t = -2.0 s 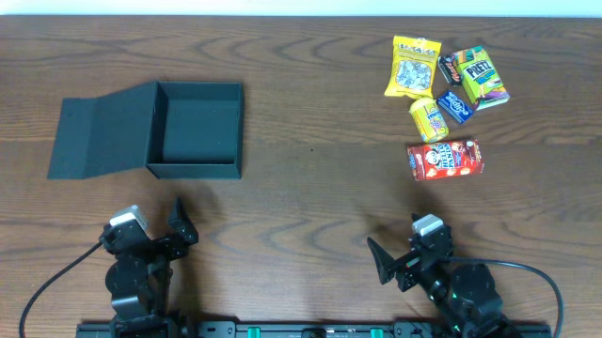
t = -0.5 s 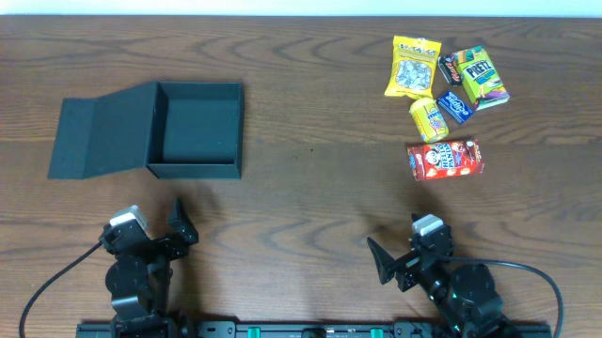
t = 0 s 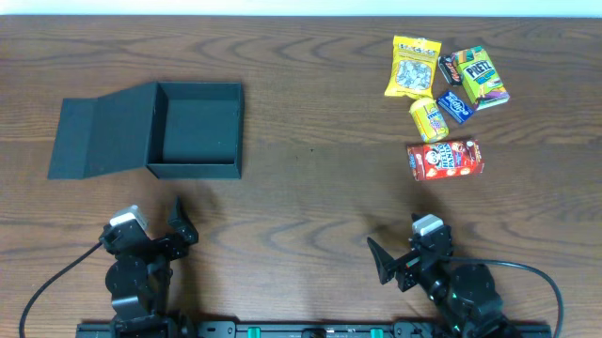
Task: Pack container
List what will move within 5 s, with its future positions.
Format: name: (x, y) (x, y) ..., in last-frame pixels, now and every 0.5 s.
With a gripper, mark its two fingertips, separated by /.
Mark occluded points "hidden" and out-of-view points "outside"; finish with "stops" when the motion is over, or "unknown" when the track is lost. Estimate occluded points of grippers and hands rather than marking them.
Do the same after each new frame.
dark green box with open lid: (148, 131) (148, 131) (148, 131) (148, 131) (148, 131) (148, 131) (148, 131) (151, 129) (195, 118) (277, 110) (313, 119)
left gripper: (178, 198)/(135, 209) (183, 197)/(140, 208) (194, 194)/(154, 207) (213, 172)/(176, 180) (233, 150)/(197, 153) (252, 128)/(218, 126) (254, 135)/(226, 133) (249, 141)/(233, 140) (268, 158)/(255, 151) (291, 187)/(286, 175) (288, 207)/(288, 186)

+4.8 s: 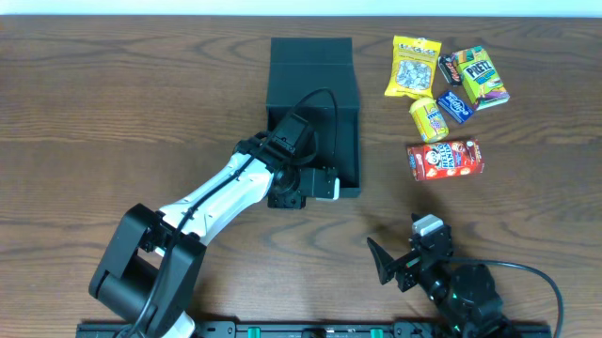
left gripper: (287, 201)/(288, 187) (290, 215)/(288, 185) (277, 216)/(264, 192) (265, 217)/(240, 199) (252, 218)/(216, 207) (250, 220)/(213, 208) (248, 222)/(210, 210) stops
right gripper: (369, 238)/(414, 214) (369, 238)/(414, 214) (368, 238)/(412, 217) (367, 237)/(411, 219) (367, 236)/(409, 222) (379, 207)/(423, 197) (391, 178)/(437, 173) (410, 136)/(439, 125) (434, 87)/(435, 62) (433, 80)/(427, 56) (421, 66)/(417, 47)

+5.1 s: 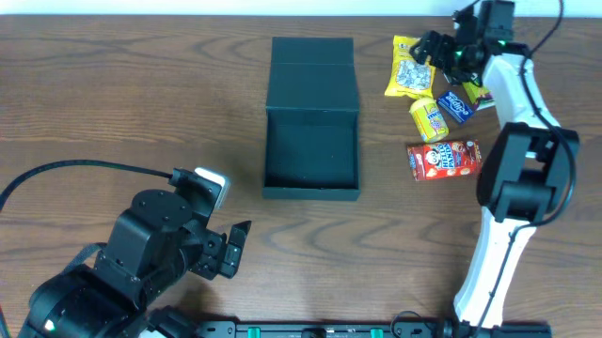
yellow candy bag: (413, 68) (413, 68) (413, 66) (413, 62) (403, 48) (357, 63) (303, 98) (290, 130) (290, 139) (290, 147) (291, 152)
right gripper: (419, 63)/(415, 45) (411, 70)/(415, 50) (410, 71)/(417, 53) (414, 69)/(419, 55) (406, 56)/(411, 44) (362, 69)/(366, 57) (307, 100)/(309, 87) (289, 128)/(289, 115) (290, 136)/(290, 122) (291, 144)/(290, 129) (292, 152)/(291, 134)

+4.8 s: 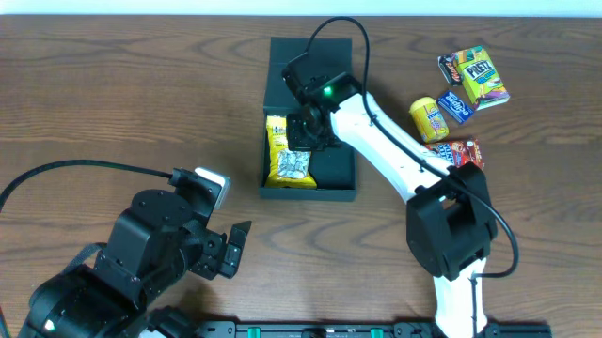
right gripper: (292, 148)/(291, 133) (294, 158)/(292, 136) (313, 141)/(310, 117) (343, 107)/(340, 84) (415, 85)/(416, 59) (476, 83)/(477, 53) (483, 87)/(483, 57) (475, 90)/(478, 64) (472, 95)/(485, 72) (469, 100)/(491, 81) (470, 87)/(494, 77)

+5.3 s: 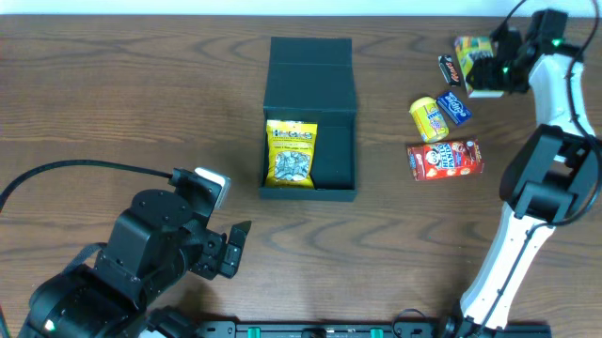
green Pretz box: (479, 67) (440, 40) (343, 69) (322, 109) (331, 110) (330, 136) (334, 148) (334, 158) stops
right gripper: (468, 79)/(494, 69) (435, 58)/(455, 39) (342, 82)/(360, 61) (315, 117)/(338, 104) (320, 118)/(346, 108) (317, 145)/(345, 137) (319, 158)/(349, 153) (318, 163)/(349, 160) (316, 165)/(352, 163) (368, 140)/(378, 112) (400, 144)/(400, 112)

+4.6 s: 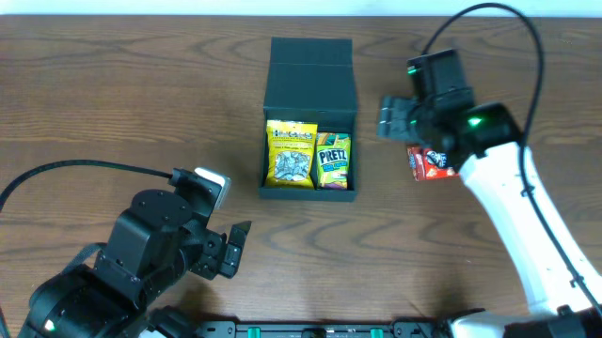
red Hello Panda box: (445, 160) (445, 160) (445, 160) (445, 160) (446, 161) (447, 161) (445, 161) (428, 158) (402, 146) (367, 116) (335, 119)
right gripper: (381, 134)/(385, 100) (405, 147)/(404, 115) (429, 159)/(424, 131) (445, 169)/(439, 141) (448, 177)/(449, 142) (448, 179)/(453, 144) (444, 179)/(450, 145) (423, 171)/(434, 143) (394, 155)/(409, 132) (357, 123)/(375, 105) (322, 121)/(348, 111)

